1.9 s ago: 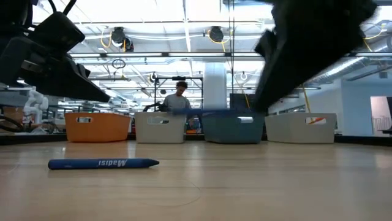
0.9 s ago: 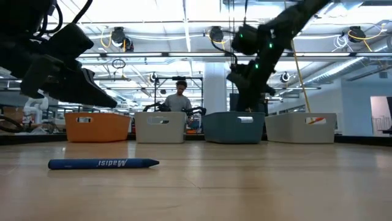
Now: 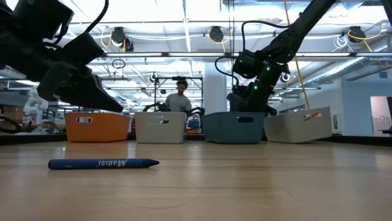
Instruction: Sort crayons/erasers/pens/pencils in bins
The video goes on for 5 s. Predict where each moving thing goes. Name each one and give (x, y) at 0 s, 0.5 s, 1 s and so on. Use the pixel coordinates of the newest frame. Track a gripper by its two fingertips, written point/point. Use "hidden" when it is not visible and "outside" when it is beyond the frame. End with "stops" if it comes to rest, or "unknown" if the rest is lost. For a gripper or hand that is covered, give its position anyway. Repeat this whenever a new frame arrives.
blue Madisi crayon: (103, 164) (103, 164) (103, 164) (103, 164) (118, 162) (134, 158) (148, 155) (161, 152) (169, 150) (172, 149) (174, 148)
pink pencil: hidden hidden hidden (15, 175) (62, 166) (107, 161) (136, 159) (162, 157) (180, 156) (185, 155) (190, 155)
robot's left gripper: (123, 109)/(122, 109) (113, 117)/(113, 117) (25, 119)/(12, 118) (2, 165)/outside outside (14, 171)/(13, 171) (62, 181)/(61, 181) (83, 178)/(83, 178) (100, 173)/(100, 173) (110, 169)/(110, 169) (124, 155)/(123, 155)
robot's right gripper: (239, 130)/(242, 130) (234, 93)/(236, 94) (241, 79)/(241, 79) (240, 58)/(240, 58) (244, 50)/(244, 50) (223, 67)/(223, 67) (230, 95)/(229, 100) (250, 141)/(244, 142) (248, 153)/(244, 150) (246, 160)/(243, 159) (248, 164)/(247, 164)

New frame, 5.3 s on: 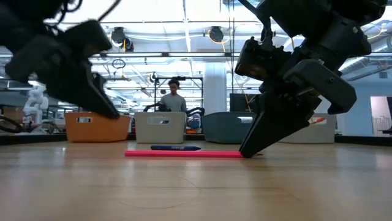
pink pencil: (193, 154) (199, 129) (218, 89) (269, 95) (292, 107) (315, 119) hidden hidden hidden hidden hidden
robot's left gripper: (118, 122)/(113, 122) (109, 99)/(107, 98) (106, 100)/(106, 100) (111, 99)/(111, 98) (113, 100)/(112, 99) (115, 102)/(115, 101) (116, 109)/(116, 108) (118, 110)/(118, 110) stops
robot's right gripper: (248, 164)/(247, 163) (239, 133)/(239, 134) (246, 87)/(246, 88) (292, 91)/(293, 91) (311, 113)/(312, 113) (311, 123)/(314, 122) (288, 99)/(291, 99) (245, 83)/(245, 83) (216, 94)/(216, 95) (195, 119)/(198, 120) (193, 150)/(196, 149)

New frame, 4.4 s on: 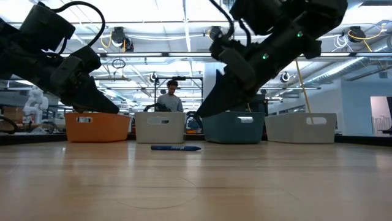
blue Madisi crayon: (176, 148) (176, 148) (176, 148) (176, 142) (175, 122) hidden hidden hidden hidden hidden hidden
robot's left gripper: (118, 111)/(118, 111) (118, 111)/(118, 111) (118, 111)/(118, 111) (118, 111)/(118, 111) (118, 112)/(118, 112) (117, 112)/(117, 112) (117, 112)/(117, 112) (112, 116)/(112, 116) (47, 107)/(46, 107) outside outside
robot's right gripper: (198, 113)/(201, 115) (194, 145)/(197, 145) (193, 151)/(194, 151) (194, 149)/(195, 149) (197, 115)/(198, 116) (232, 98)/(233, 98) (236, 126)/(237, 126) (234, 112)/(238, 113) (242, 85)/(242, 85) (243, 70)/(243, 70) (243, 66)/(243, 66)

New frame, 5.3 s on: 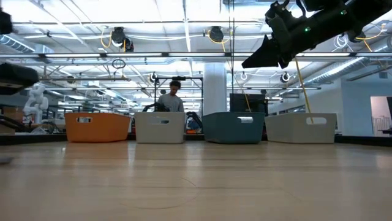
gray crayon: (3, 161) (30, 172) (87, 182) (164, 190) (234, 193) (293, 195) (307, 196) (296, 196) (235, 187) (206, 181) (217, 180)
robot's left gripper: outside outside outside (36, 154)/(34, 154) (57, 152)/(55, 152) (57, 152)/(56, 152) (58, 150)/(56, 150) (58, 150)/(56, 150) (52, 152)/(51, 152) (49, 152)/(47, 152) (48, 152)/(47, 152)
robot's right gripper: (243, 66)/(243, 66) (242, 67)/(242, 67) (236, 80)/(236, 80) (229, 94)/(224, 95) (245, 136)/(216, 135) (273, 178)/(244, 173) (281, 189)/(252, 182) (293, 195)/(263, 189) (294, 206)/(286, 205) (284, 182)/(276, 181) (259, 155)/(237, 150)

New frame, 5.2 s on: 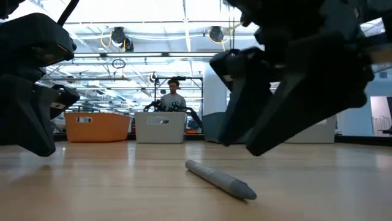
gray crayon: (221, 180) (223, 180) (223, 180) (223, 180) (220, 178) (217, 176) (211, 172) (200, 165) (200, 158) (206, 116) (220, 53)
robot's left gripper: (49, 152)/(47, 152) (66, 146)/(65, 146) (98, 147)/(98, 147) (103, 146)/(102, 146) (101, 149)/(100, 149) (102, 148)/(102, 148) (99, 147)/(99, 147) (94, 148)/(93, 149) (92, 150)/(92, 150) (91, 150)/(91, 150) (97, 133)/(96, 133)
robot's right gripper: (244, 152)/(222, 145) (199, 88)/(204, 105) (200, 139)/(221, 148) (200, 165)/(223, 170) (218, 175)/(238, 176) (239, 114)/(249, 120) (239, 174)/(224, 164) (217, 173)/(214, 168) (225, 191)/(225, 190) (217, 123)/(217, 123) (222, 57)/(224, 58)

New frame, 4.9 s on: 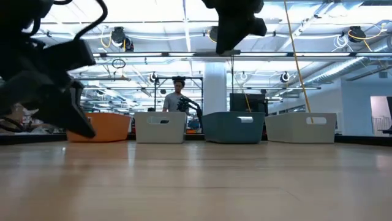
robot's left gripper: (92, 139)/(92, 139) (112, 124)/(112, 124) (135, 116)/(135, 116) (142, 113)/(142, 113) (142, 95)/(142, 95) (130, 81)/(130, 81) (126, 78)/(126, 78) (119, 78)/(119, 78) (109, 81)/(109, 81) (105, 75)/(105, 74) (102, 63)/(102, 63)
robot's right gripper: (220, 57)/(222, 59) (230, 102)/(231, 102) (231, 123)/(233, 124) (232, 129)/(235, 130) (235, 108)/(237, 109) (259, 67)/(259, 67) (283, 57)/(283, 57) (284, 62)/(284, 62) (293, 61)/(293, 61) (296, 65)/(296, 65) (296, 67)/(296, 67)

